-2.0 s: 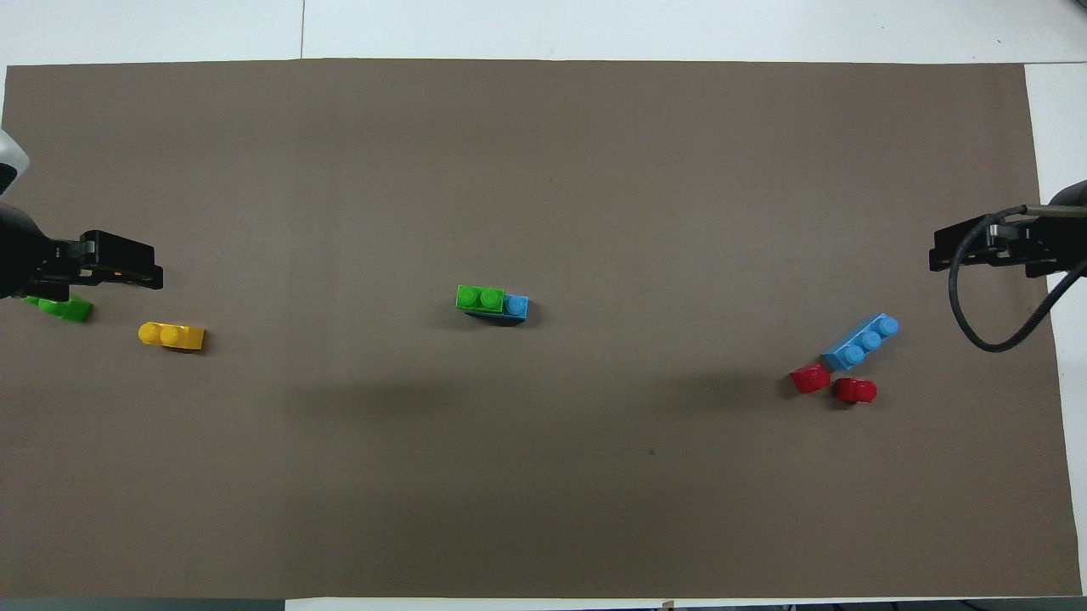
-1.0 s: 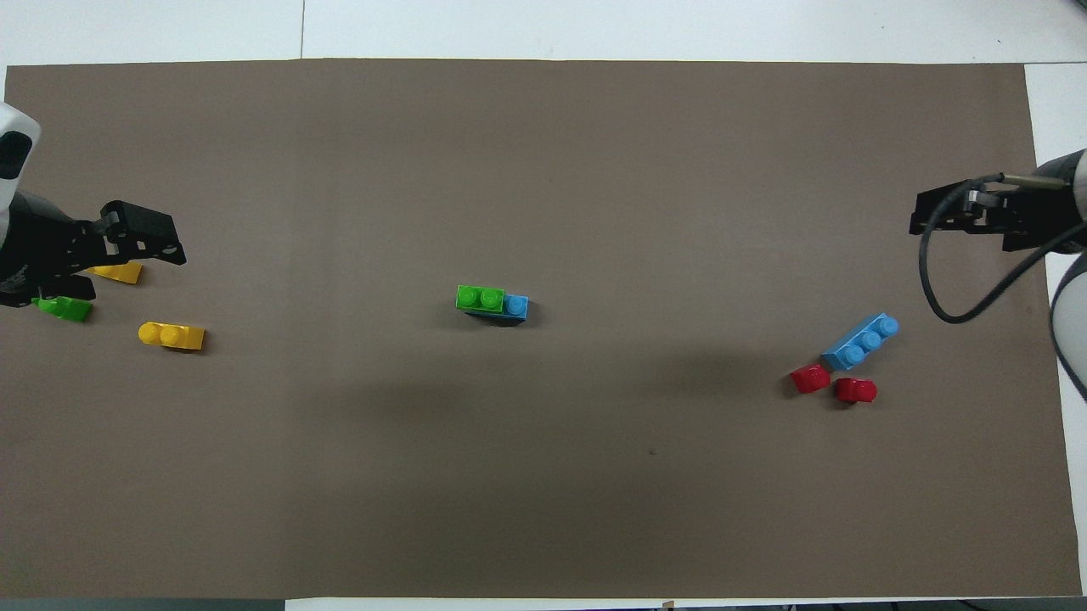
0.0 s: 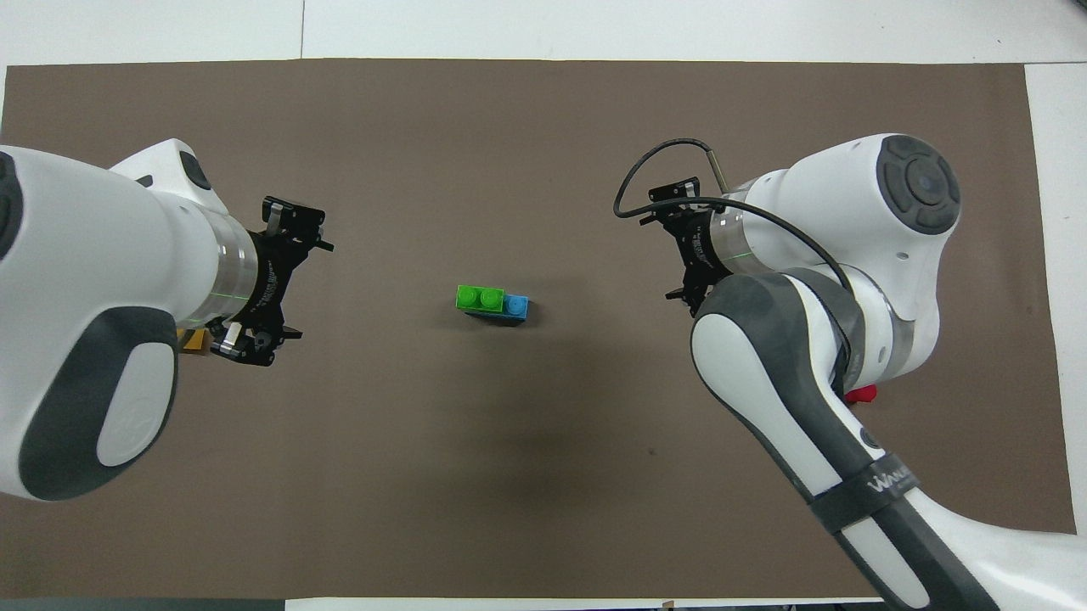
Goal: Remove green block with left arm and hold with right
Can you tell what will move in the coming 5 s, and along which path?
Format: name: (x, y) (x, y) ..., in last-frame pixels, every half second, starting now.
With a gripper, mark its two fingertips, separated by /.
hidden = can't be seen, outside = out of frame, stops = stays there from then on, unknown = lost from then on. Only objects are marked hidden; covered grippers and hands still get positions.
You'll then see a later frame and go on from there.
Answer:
green block: (481, 299) (481, 299) (481, 299) (481, 299) (481, 299) (481, 299) (481, 299) (480, 295) (466, 289) (399, 279) (291, 264)
long blue block: (496, 309) (496, 309) (496, 309) (496, 309) (496, 309) (496, 307) (496, 305) (496, 302) (495, 297) (504, 278) (688, 221)
robot's left gripper: (319, 245)/(290, 325) (402, 265)/(394, 340) (445, 269)/(447, 339) (458, 266)/(464, 332) (465, 267)/(471, 329) (466, 266)/(472, 328) (466, 265)/(473, 326) (471, 283)/(473, 306) (460, 276)/(461, 300) (390, 262)/(390, 289) (282, 244)/(276, 271)
robot's right gripper: (673, 290)/(648, 223) (608, 311)/(601, 244) (558, 317)/(558, 254) (530, 329)/(531, 268) (519, 331)/(521, 273) (516, 315)/(518, 291) (516, 314)/(517, 292) (517, 311)/(518, 290) (514, 310)/(515, 288) (521, 299)/(522, 277) (721, 218)/(715, 194)

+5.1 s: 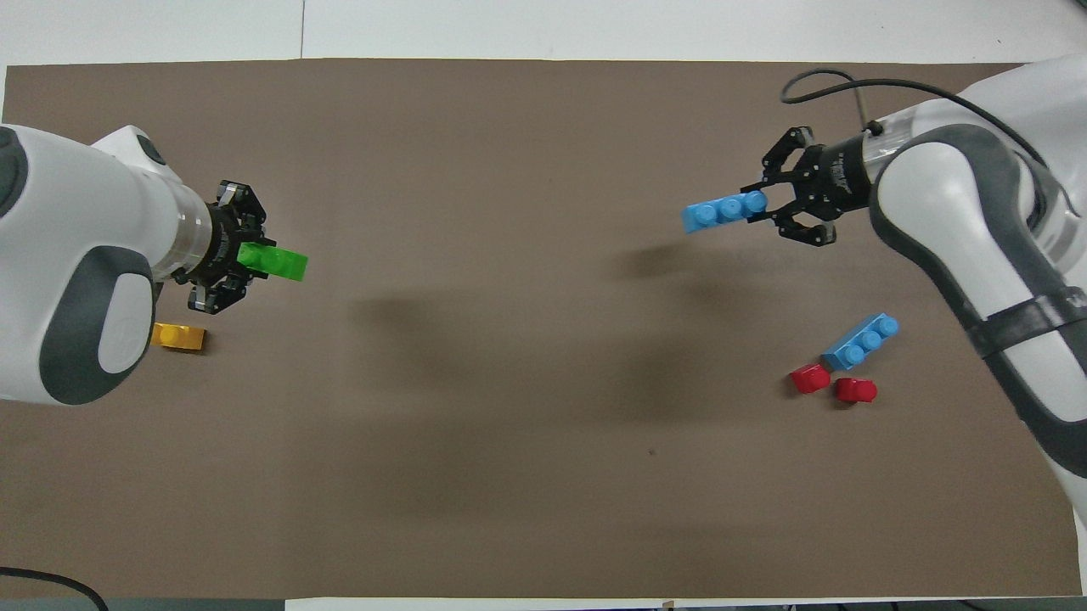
green block: (272, 261) (172, 260) (180, 249) (198, 244) (204, 241) stops
long blue block: (725, 210) (815, 252) (820, 276) (815, 279) stops
robot's left gripper: (261, 242)/(254, 268) (163, 238)/(152, 264) (175, 228)/(165, 250) (197, 227)/(187, 247) (198, 221)/(188, 241) (201, 202)/(170, 250) (175, 185)/(129, 231) (134, 222)/(56, 251) (113, 284)/(17, 301) (128, 292)/(36, 306) (128, 295)/(36, 303)
robot's right gripper: (755, 218)/(750, 194) (843, 257)/(836, 236) (842, 280)/(835, 259) (841, 285)/(833, 259) (870, 273)/(849, 212) (946, 260)/(884, 211) (1026, 258)/(939, 238) (1026, 241)/(937, 228) (1038, 244)/(947, 241) (1036, 252)/(945, 250) (1041, 253)/(948, 252)

